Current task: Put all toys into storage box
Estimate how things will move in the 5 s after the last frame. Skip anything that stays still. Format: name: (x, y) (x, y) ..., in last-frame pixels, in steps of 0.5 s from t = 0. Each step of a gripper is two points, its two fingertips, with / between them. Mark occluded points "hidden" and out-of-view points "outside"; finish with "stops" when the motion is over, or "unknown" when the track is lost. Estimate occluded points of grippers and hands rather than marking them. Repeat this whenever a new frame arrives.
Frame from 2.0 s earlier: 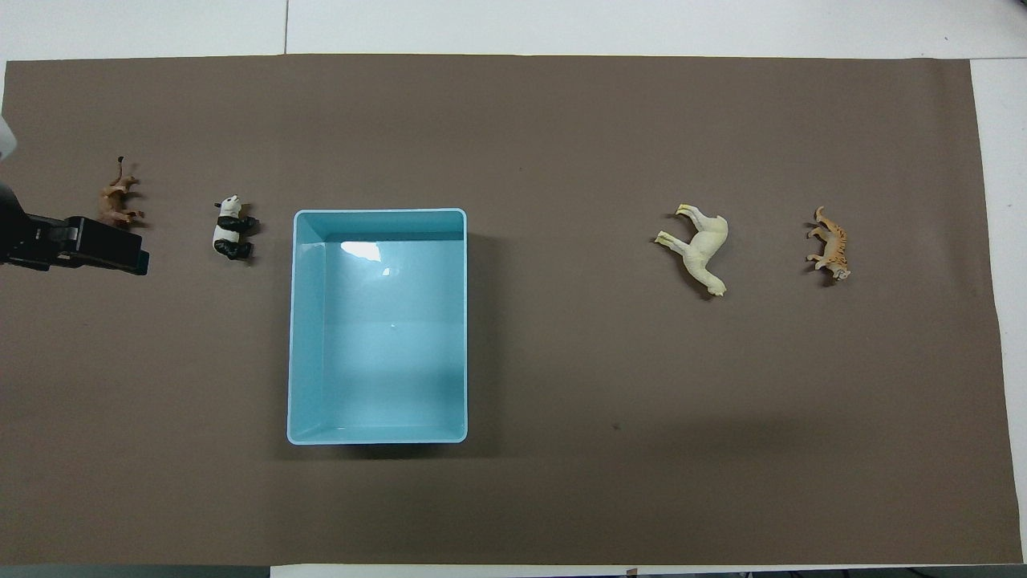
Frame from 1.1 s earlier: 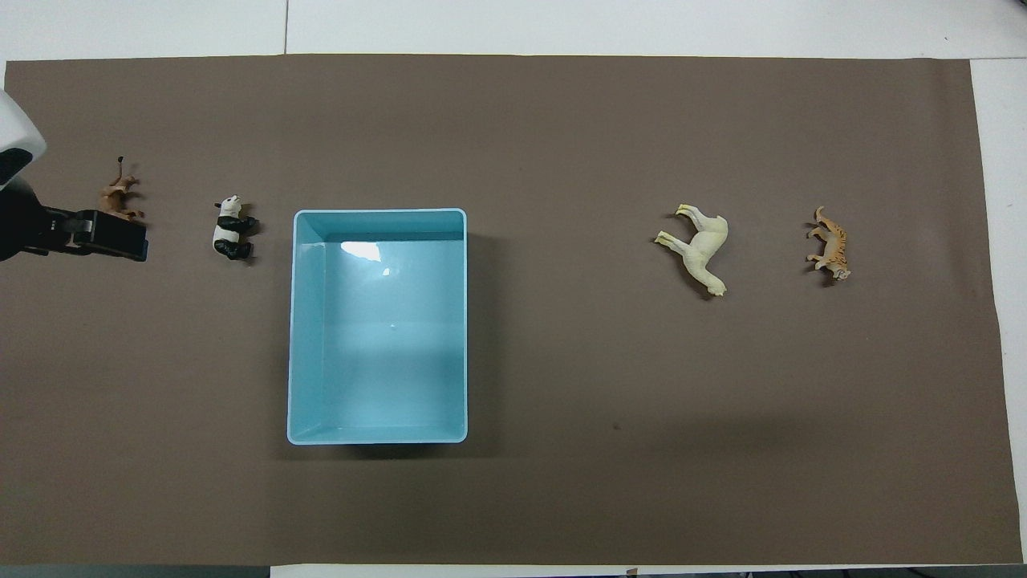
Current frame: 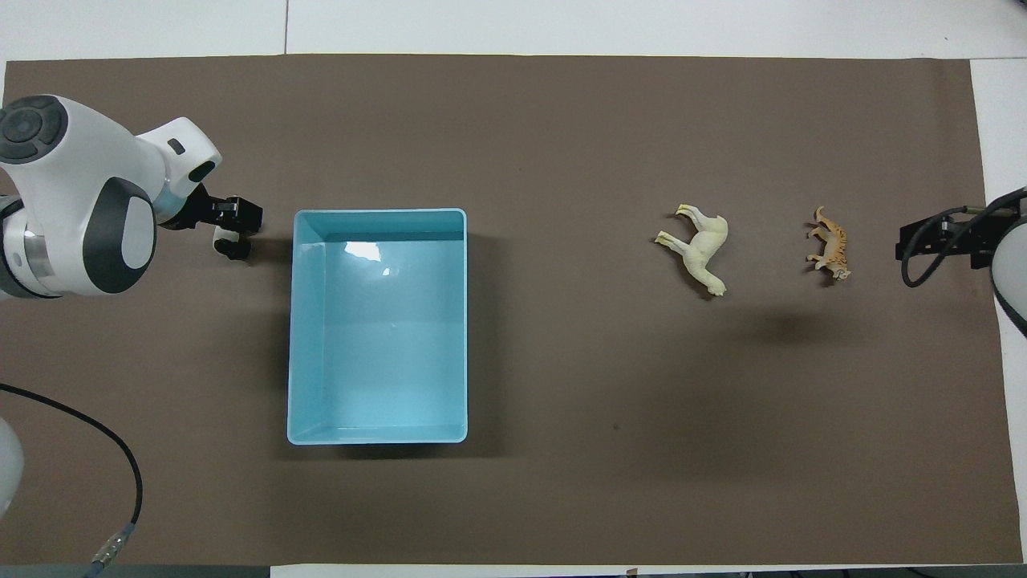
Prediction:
panda toy: (233, 228) (233, 228) (234, 226) (235, 211) (332, 266) (392, 328) (393, 328) (393, 328) hidden hidden (393, 328)
orange tiger toy: (831, 246) (831, 246) (831, 246) (832, 246) (833, 246) (834, 249) (807, 242) (673, 212) hidden hidden (363, 380)
robot's left gripper: (251, 222)/(193, 220) (260, 235)/(205, 233) (253, 236)/(222, 235) (229, 203)/(193, 203) (350, 265)/(305, 267) (327, 257)/(254, 257) (150, 218)/(83, 202) (118, 203)/(59, 191) (119, 206)/(61, 198) (135, 215)/(79, 209) (133, 222)/(100, 218)
robot's right gripper: (974, 260)/(902, 252) (929, 241)/(865, 228) (874, 226)/(816, 217) (859, 235)/(803, 233) (860, 238)/(807, 238) (846, 242)/(823, 241) (843, 234)/(820, 233) (719, 201)/(691, 192) (451, 300)/(423, 285) (400, 339)/(365, 321) (503, 299)/(447, 254)

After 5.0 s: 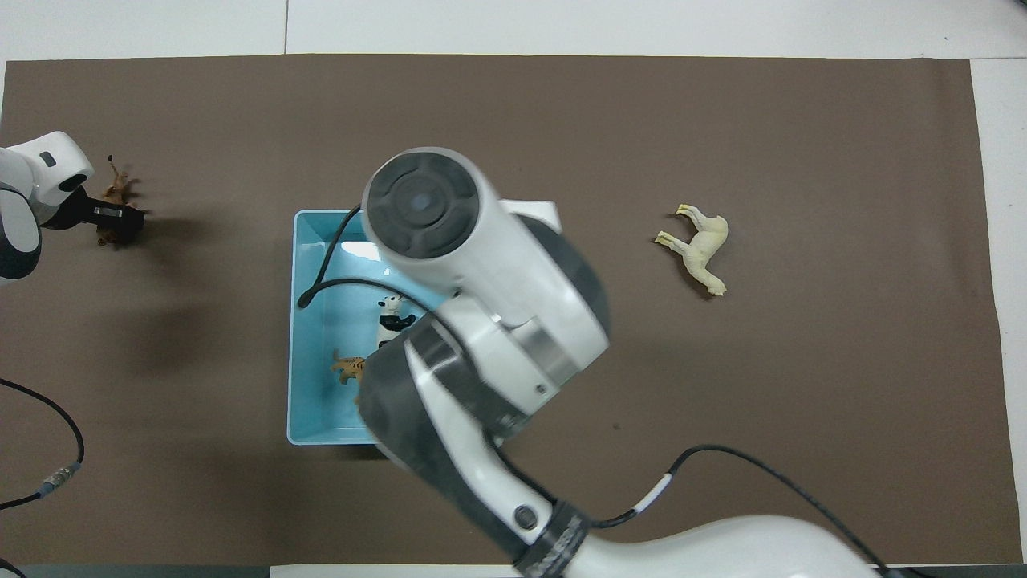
panda toy: (393, 328) (393, 328) (393, 328) (393, 328) (383, 337) (380, 337) (380, 337) hidden (390, 353) stops
brown lion toy: (117, 210) (119, 188) (208, 207) (353, 297) (358, 289) (358, 289) (355, 288) (343, 284) stops
cream llama toy: (698, 247) hidden (698, 247) (700, 246) (698, 241) (606, 217) (390, 250) hidden (409, 258) stops
robot's left gripper: (132, 222)/(100, 218) (132, 197)/(105, 196) (232, 221)/(197, 223) (367, 294)/(318, 294) (296, 252)/(223, 257) (108, 232)/(18, 242) (75, 269)/outside (67, 269)/outside (75, 269)/outside (77, 273)/outside (83, 279)/outside
robot's right gripper: (511, 294)/(455, 249) (704, 218)/(652, 179) (721, 248)/(673, 215) (727, 248)/(681, 216) (718, 247)/(691, 231) (642, 222)/(614, 204) (408, 260)/(381, 237) (404, 296)/(356, 247) (567, 210)/(519, 151) (815, 179)/(743, 159) (1008, 188)/(929, 191)

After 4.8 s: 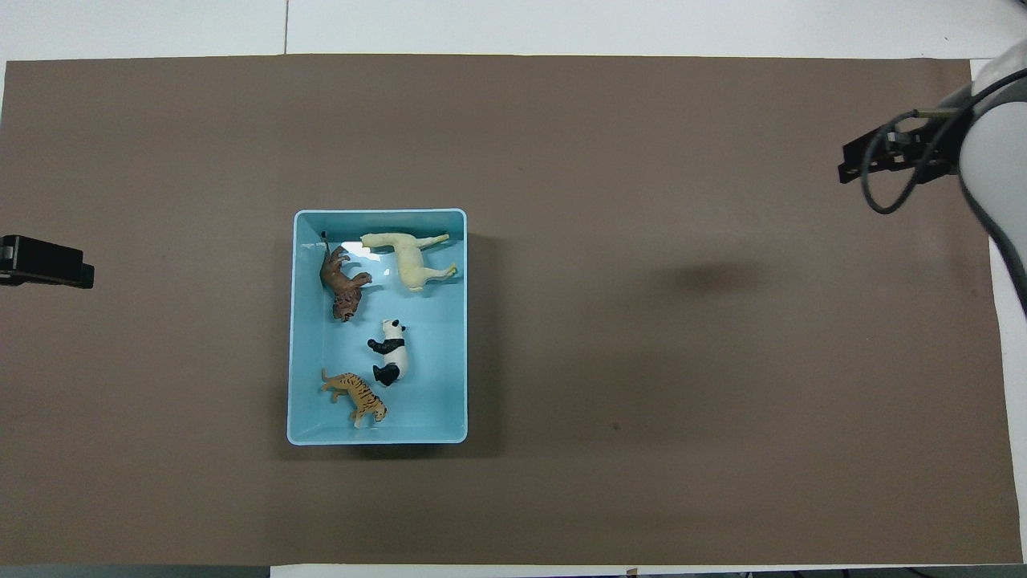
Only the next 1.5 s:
robot's left gripper: (81, 276)/outside (86, 281)/outside (90, 301)/outside (93, 351)/(0, 354)
robot's right gripper: (922, 174)/(849, 174) outside/(983, 234) outside/(1020, 294) outside

